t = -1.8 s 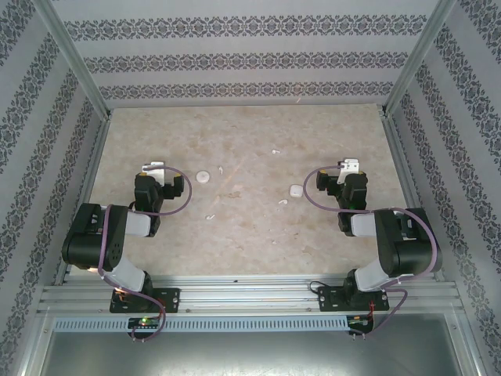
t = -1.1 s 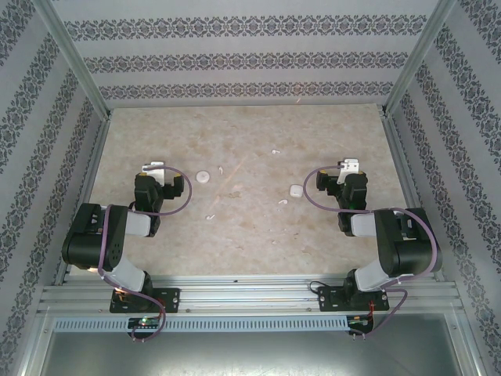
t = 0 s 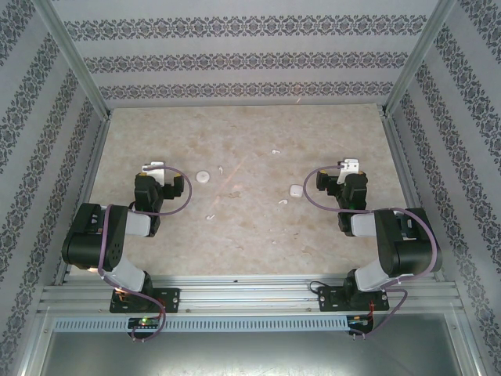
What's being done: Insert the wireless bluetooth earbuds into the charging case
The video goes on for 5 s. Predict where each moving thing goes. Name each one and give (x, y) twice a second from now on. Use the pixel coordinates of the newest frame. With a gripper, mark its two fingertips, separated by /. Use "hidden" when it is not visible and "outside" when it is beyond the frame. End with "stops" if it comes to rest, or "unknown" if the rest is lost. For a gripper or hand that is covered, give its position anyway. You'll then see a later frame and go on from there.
white rounded-square charging case: (296, 190) (296, 190) (296, 190) (296, 190) (296, 190) (294, 191) (289, 194) (278, 183) (265, 171) (260, 169) (257, 164)
robot's left gripper: (149, 173)/(176, 174) (145, 173)/(173, 174) (141, 166)/(169, 160) (163, 194)/(189, 189) (184, 202)/(205, 200) (189, 204)/(210, 203) (191, 203)/(212, 201) (213, 187)/(232, 191) (245, 176)/(261, 181) (255, 167)/(264, 170) (258, 163)/(261, 164)
robot's right gripper: (324, 170)/(351, 171) (327, 163)/(354, 165) (314, 154)/(340, 158) (292, 186)/(316, 190) (287, 186)/(309, 190) (287, 191)/(303, 194) (291, 192)/(303, 194) (276, 185)/(286, 189) (258, 167)/(267, 173) (255, 165)/(264, 172) (252, 159)/(264, 170)

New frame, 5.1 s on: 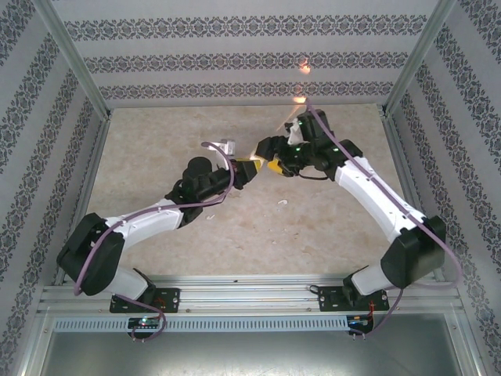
white rounded-square charging case: (256, 162) (247, 147) (242, 138) (240, 141) (237, 144) (237, 144) (237, 146) (237, 150) (236, 153) (235, 157) (230, 161)
robot's left gripper: (255, 161)/(258, 162) (243, 148)/(245, 148) (241, 142)/(242, 143) (239, 144)/(240, 144) (237, 146)/(238, 147) (235, 147)/(235, 147) (233, 149)/(235, 150) (220, 151)/(223, 156) (228, 157)/(230, 163) (235, 162)/(236, 163) (231, 167)/(231, 168)
robot's right gripper: (256, 154)/(268, 165) (270, 132)/(276, 137) (252, 134)/(256, 137) (241, 134)/(245, 138) (237, 140)/(239, 142) (238, 139)/(240, 141) (237, 143)/(238, 144) (240, 150)/(241, 149) (237, 154)/(239, 153) (237, 154)/(239, 153) (233, 157)/(236, 156)

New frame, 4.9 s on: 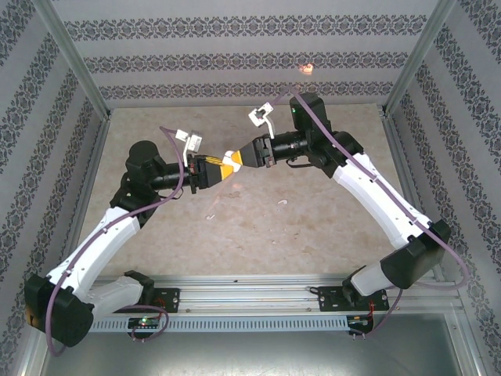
white rounded-square charging case: (232, 161) (227, 159) (223, 155) (221, 150) (221, 149) (223, 153) (224, 153) (224, 154) (222, 156) stops
robot's left gripper: (231, 166)/(232, 168) (228, 168)/(229, 170) (221, 159)/(223, 161) (221, 156)/(223, 158) (222, 155)/(224, 157) (219, 158)/(228, 167) (223, 159)/(227, 165) stops
robot's right gripper: (233, 158)/(236, 156) (235, 152)/(242, 154) (231, 152)/(239, 162) (224, 147)/(230, 160) (219, 147)/(222, 154) (222, 152)/(225, 157) (225, 151)/(228, 155) (225, 152)/(228, 156) (222, 155)/(225, 159) stops

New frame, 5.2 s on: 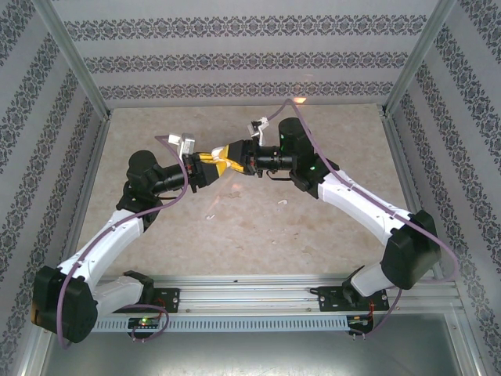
white rounded-square charging case: (221, 157) (220, 158) (219, 160) (214, 165) (192, 184) (170, 203) (168, 207) (172, 207) (187, 205) (192, 201) (192, 203)
white earbud: (210, 217) (210, 217) (210, 217) (210, 217) hidden hidden hidden hidden (246, 206) (254, 204) (252, 204)
robot's left gripper: (223, 159)/(226, 164) (223, 160)/(226, 165) (224, 162)/(225, 165) (215, 169)/(217, 171) (188, 196)/(191, 198) (168, 211)/(172, 213) (171, 211)/(175, 212) (174, 211)/(178, 213) (188, 209)/(192, 210) (194, 204)/(197, 205) (194, 207)/(197, 208)
robot's right gripper: (221, 156)/(223, 161) (220, 157)/(222, 161) (220, 158)/(223, 162) (227, 156)/(234, 164) (225, 193)/(234, 192) (206, 221)/(214, 212) (205, 223)/(212, 213) (212, 216)/(215, 212) (239, 204)/(243, 204) (247, 203)/(257, 204) (243, 197)/(253, 194)

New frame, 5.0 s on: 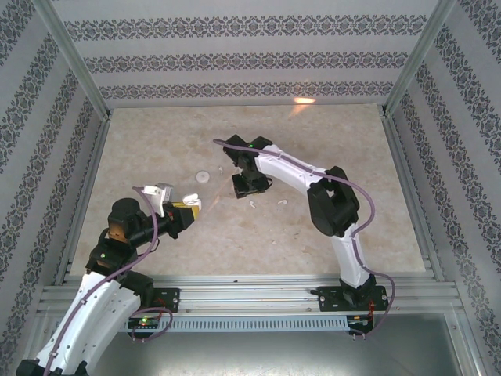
white rounded-square charging case: (192, 203) (195, 205) (198, 204) (204, 202) (214, 191) (220, 172) stops
robot's left gripper: (194, 206)/(197, 208) (197, 209)/(200, 211) (200, 208)/(202, 210) (205, 210)/(207, 213) (213, 196)/(215, 199) (221, 175)/(223, 179) stops
robot's right gripper: (244, 196)/(254, 194) (247, 203)/(256, 200) (248, 205)/(254, 202) (256, 204)/(259, 203) (253, 176)/(255, 176) (235, 165)/(237, 165) (222, 166)/(223, 166) (218, 168)/(219, 168) stops

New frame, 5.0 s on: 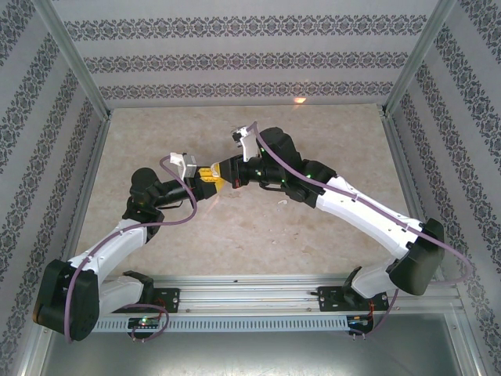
robot's right gripper: (218, 167)/(219, 167) (220, 168)/(221, 168) (222, 169)/(222, 169) (220, 170)/(225, 170) (223, 170)/(232, 170) (220, 167)/(230, 167) (210, 167)/(220, 167) (207, 167)/(219, 167) (204, 171)/(218, 169) (207, 171)/(224, 168) (207, 173)/(224, 169)

